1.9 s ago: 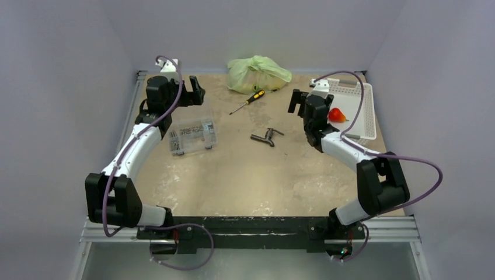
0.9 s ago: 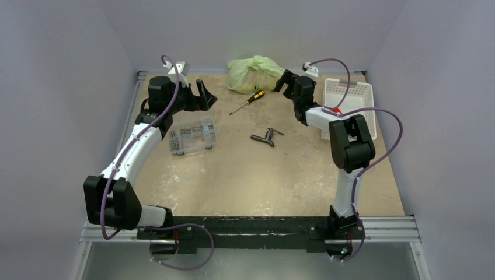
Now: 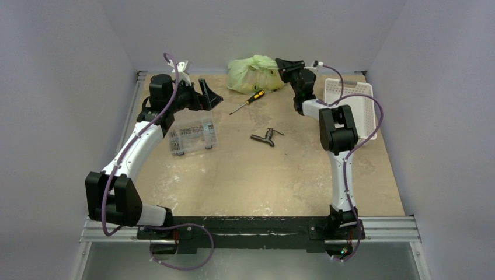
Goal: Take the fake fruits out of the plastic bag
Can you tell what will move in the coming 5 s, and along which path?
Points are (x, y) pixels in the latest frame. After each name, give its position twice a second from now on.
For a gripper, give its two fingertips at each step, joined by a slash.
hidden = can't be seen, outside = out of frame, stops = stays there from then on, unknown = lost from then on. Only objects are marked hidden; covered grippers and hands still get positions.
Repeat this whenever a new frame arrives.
light green plastic bag: (256, 74) (275, 64) (262, 114) (254, 150) (251, 167) (251, 170) (251, 173) (249, 173) (261, 168) (253, 172) (250, 173)
black and yellow screwdriver: (248, 102) (251, 105) hidden (255, 114) stops
robot's left gripper: (205, 97)/(222, 98) (205, 98)/(222, 99) (199, 95)/(217, 95) (199, 92)/(217, 93) (204, 97)/(220, 97) (227, 125)/(241, 138) (236, 155)/(245, 167) (244, 161)/(245, 163) (243, 153)/(244, 153) (242, 143)/(250, 155) (250, 159)/(252, 162)
robot's right gripper: (276, 60)/(276, 62) (277, 31)/(277, 32) (277, 55)/(277, 55) (253, 108)/(253, 109) (244, 148)/(250, 149) (256, 163)/(268, 157) (250, 177)/(261, 166) (248, 174)/(256, 168) (270, 167)/(271, 167) (256, 167)/(257, 167) (254, 172)/(255, 171)

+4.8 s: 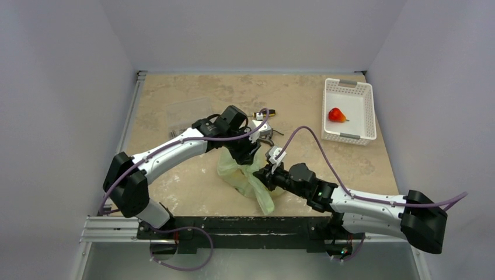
robot's left gripper: (248, 156)/(252, 163) (249, 155)/(249, 156) (249, 150)/(249, 150) (221, 139)/(221, 139) (200, 146)/(216, 148) (229, 133)/(240, 142) (237, 140)/(238, 140) (223, 138)/(224, 138) (217, 128)/(231, 135) (229, 130)/(237, 141) (238, 135)/(238, 136)
robot's right gripper: (253, 173)/(254, 172) (245, 163)/(258, 150) (254, 158)/(257, 156) (275, 157)/(276, 157) (260, 152)/(268, 150) (253, 155)/(269, 143) (245, 153)/(255, 142) (255, 141)/(257, 141) (254, 142)/(255, 142) (248, 144)/(249, 143) (248, 144)/(251, 142)

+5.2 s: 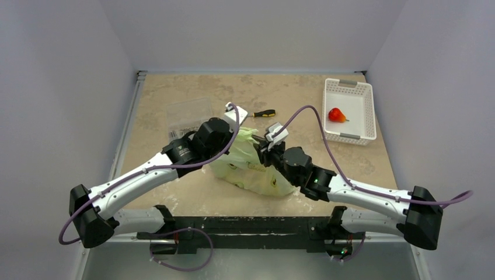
light green plastic bag: (250, 165) (251, 162) (251, 166) (250, 166) (249, 164) (250, 164) (246, 152) (242, 147) (242, 150) stops
red-orange fake mango: hidden hidden hidden (253, 170) (252, 169) (252, 169) hidden hidden (240, 153) hidden (238, 155)
robot's left gripper: (230, 134)/(230, 135) (208, 137)/(209, 137) (205, 147)/(210, 145) (212, 121)/(235, 134) (222, 130)/(222, 130) (224, 134)/(224, 135) (213, 125)/(214, 125) (173, 103)/(173, 103) (190, 105)/(191, 105) stops
robot's right gripper: (254, 144)/(258, 141) (278, 143)/(279, 143) (284, 147)/(285, 147) (271, 150)/(272, 150) (260, 139)/(280, 133) (254, 116)/(278, 111) (255, 109)/(256, 109) (275, 104)/(276, 102) (260, 127)/(265, 116) (241, 201)/(238, 183) (228, 121)/(247, 100)

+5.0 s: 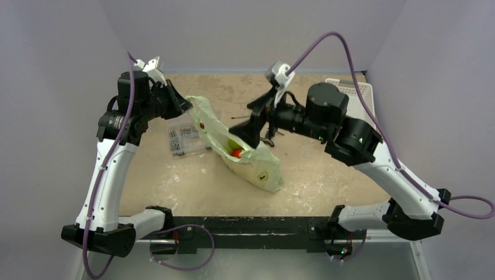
light green plastic bag: (238, 150) (238, 150) (238, 150) (237, 150) (234, 151) (229, 155) (231, 152) stops
green fake pear: (234, 146) (233, 148) (233, 149) (233, 148) (233, 145) (230, 146) (232, 145) (231, 145) (220, 147) stops
robot's left gripper: (191, 104)/(191, 104) (191, 105)/(191, 105) (191, 106)/(191, 105) (190, 106)/(190, 106) (168, 133)/(189, 122) (161, 159)/(180, 144) (168, 157)/(185, 147) (216, 166)/(230, 153) (203, 135)/(203, 134) (212, 139)/(212, 139) (214, 139)/(215, 139)
robot's right gripper: (229, 128)/(246, 105) (219, 127)/(236, 111) (230, 134)/(247, 117) (228, 138)/(237, 127) (229, 125)/(230, 124) (229, 123)/(230, 122) (233, 121)/(234, 120) (232, 121)/(233, 120) (256, 115)/(257, 115) (267, 128)/(273, 127) (251, 103)/(267, 96)

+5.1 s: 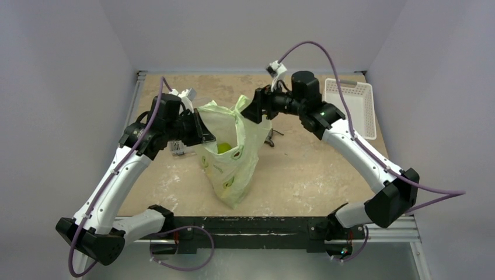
light green plastic bag: (230, 149) (228, 156) (230, 157) (233, 157) (235, 150) (237, 152) (236, 156) (236, 157) (236, 160) (234, 160) (231, 157)
orange-yellow fake fruit: hidden (244, 166) (247, 167) (251, 166) (257, 156) (254, 157) hidden (244, 169) hidden hidden (252, 152)
robot's left gripper: (214, 138)/(215, 138) (214, 129)/(215, 129) (216, 129)/(217, 129) (221, 128)/(221, 128) (223, 128)/(224, 128) (212, 144)/(213, 144) (213, 146)/(213, 146) (216, 141)/(216, 141) (216, 147)/(216, 147) (209, 152)/(210, 152) (199, 162)/(200, 162)
robot's right gripper: (241, 114)/(253, 106) (250, 194)/(251, 193) (252, 160)/(265, 150) (229, 152)/(231, 150) (238, 140)/(248, 136) (231, 176)/(239, 168) (228, 173)/(233, 168) (219, 174)/(226, 167) (219, 191)/(227, 177) (220, 195)/(231, 180) (224, 177)/(233, 170)

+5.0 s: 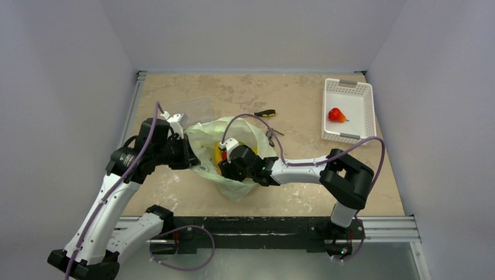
light green plastic bag: (231, 157) (231, 156) (230, 155) (237, 150) (241, 147) (242, 149) (242, 149) (242, 149) (242, 149) (239, 151) (241, 157)
yellow fake lemon: hidden (223, 153) (226, 146) (249, 122) (316, 94) hidden (347, 122) stops
green fake pear: hidden hidden hidden (238, 149) (239, 146) (240, 146) (240, 146) (240, 146) (240, 146) (240, 148) (246, 157)
red-orange fake mango: (227, 159) (239, 168) (239, 165) (231, 159) hidden hidden hidden hidden hidden (235, 158) (235, 166)
yellow fake banana: (219, 156) (221, 164) (222, 161) (225, 147) (229, 143) (229, 144) (229, 144) (229, 144) (229, 144) (228, 146) hidden
orange-yellow fake fruit: (252, 152) hidden hidden (256, 156) (260, 151) (259, 152) (259, 152) (259, 152) (259, 153) (258, 157) (262, 156)
robot's left gripper: (199, 162)/(200, 162) (194, 173)/(195, 173) (198, 169)/(198, 169) (204, 149)/(204, 149) (208, 140)/(209, 140) (208, 145)/(209, 145) (209, 145)/(210, 145) (210, 145)/(210, 145) (209, 145)/(210, 145) (208, 146)/(209, 146) (204, 164)/(204, 164)
robot's right gripper: (224, 177)/(233, 170) (222, 157)/(233, 151) (221, 156)/(231, 148) (241, 128)/(253, 123) (317, 100)/(330, 104) (345, 106)/(356, 113) (345, 118)/(355, 124) (341, 118)/(360, 127) (284, 118)/(300, 118) (237, 162)/(246, 156) (243, 188)/(248, 183)

